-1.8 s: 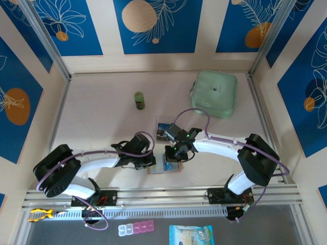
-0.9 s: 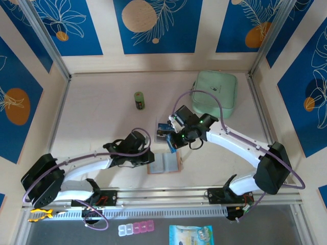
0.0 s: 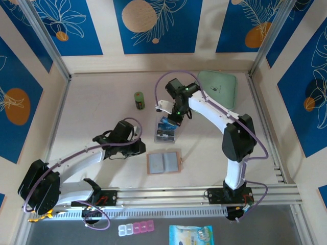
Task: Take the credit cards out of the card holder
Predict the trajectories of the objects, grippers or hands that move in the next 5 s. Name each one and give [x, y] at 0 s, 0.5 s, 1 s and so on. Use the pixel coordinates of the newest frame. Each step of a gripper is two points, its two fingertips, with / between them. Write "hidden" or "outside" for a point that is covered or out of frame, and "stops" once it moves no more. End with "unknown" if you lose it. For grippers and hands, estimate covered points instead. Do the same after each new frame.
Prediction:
robot's left gripper: [144, 150]/[145, 150] [142, 149]/[143, 149] [141, 150]/[142, 150] [142, 150]/[143, 150] [147, 154]/[148, 153] [151, 159]/[151, 159] [149, 162]/[149, 162] stops
robot's right gripper: [172, 122]/[172, 122] [169, 122]/[169, 122] [170, 126]/[170, 125] [170, 122]/[171, 120] [169, 129]/[169, 129] [166, 146]/[167, 146] [161, 156]/[164, 156] [158, 160]/[162, 160] [158, 161]/[161, 161] stops

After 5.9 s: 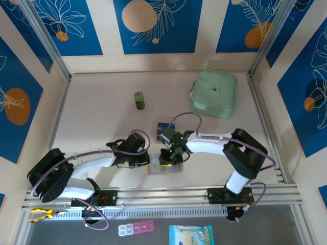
robot's left gripper: [148, 162]/[148, 162] [152, 159]/[155, 158] [153, 161]/[157, 160] [156, 161]/[158, 160] [160, 158]/[162, 157] [167, 159]/[169, 158] [172, 158]/[177, 156] [172, 158]/[177, 156] [161, 158]/[165, 156] [151, 160]/[153, 159] [151, 162]/[152, 161]
robot's right gripper: [163, 164]/[167, 164] [163, 163]/[166, 164] [163, 163]/[166, 164] [163, 162]/[166, 163] [168, 155]/[171, 156] [176, 154]/[179, 155] [180, 154]/[183, 155] [181, 154]/[184, 155] [174, 156]/[177, 157] [164, 158]/[167, 159] [161, 159]/[164, 160]

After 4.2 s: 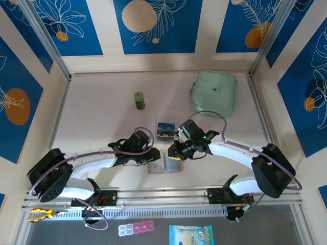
robot's left gripper: [155, 158]/[159, 157] [151, 160]/[153, 160] [151, 162]/[152, 162] [151, 162]/[151, 162] [150, 163]/[151, 162] [151, 162]/[151, 162] [155, 162]/[155, 162] stops
robot's right gripper: [169, 156]/[172, 157] [163, 159]/[166, 159] [161, 161]/[164, 161] [161, 162]/[164, 162] [163, 161]/[166, 162] [165, 161]/[168, 161] [164, 160]/[167, 160] [164, 162]/[167, 162] [166, 161]/[169, 162] [163, 160]/[167, 160] [162, 161]/[165, 162]

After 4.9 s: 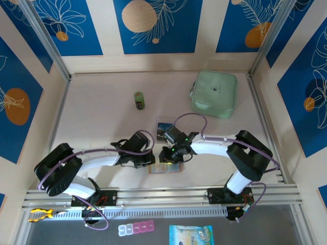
robot's right gripper: [162, 161]/[166, 162] [161, 162]/[165, 162] [163, 161]/[168, 162] [164, 159]/[168, 160] [163, 161]/[168, 161] [162, 160]/[166, 161] [164, 158]/[168, 158] [165, 160]/[170, 161] [165, 161]/[168, 162] [166, 160]/[167, 161] [170, 159]/[171, 159]

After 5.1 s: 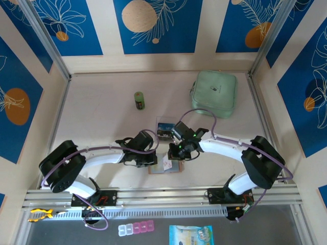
white and pink credit card: [167, 162] [168, 162] [169, 162] [170, 155] [171, 137] [171, 123] [171, 115] [170, 117] [169, 119] stops
robot's left gripper: [156, 163]/[156, 163] [156, 163]/[156, 163] [156, 163]/[156, 163] [154, 162]/[154, 162] [153, 161]/[153, 161] [149, 160]/[149, 160] [145, 160]/[145, 160] [144, 160]/[144, 160] stops
robot's right gripper: [171, 158]/[172, 158] [170, 159]/[171, 159] [170, 159]/[171, 159] [172, 153]/[173, 153] [174, 140]/[174, 140] [173, 116]/[173, 116] [171, 115]/[172, 114] [171, 119]/[171, 119] [169, 119]/[169, 117] [168, 115]/[169, 113] [169, 114]/[169, 112]

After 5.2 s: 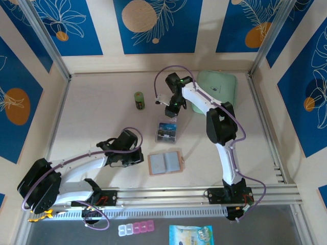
robot's left gripper: [142, 160]/[142, 160] [143, 159]/[143, 159] [145, 158]/[145, 158] [150, 164]/[150, 164] [148, 164]/[148, 164] stops
robot's right gripper: [169, 116]/[169, 114] [168, 111]/[169, 109] [163, 125]/[165, 123] [163, 143]/[164, 143] [166, 155]/[168, 155] [158, 161]/[162, 161] [155, 162]/[158, 162] [159, 161]/[162, 161] stops

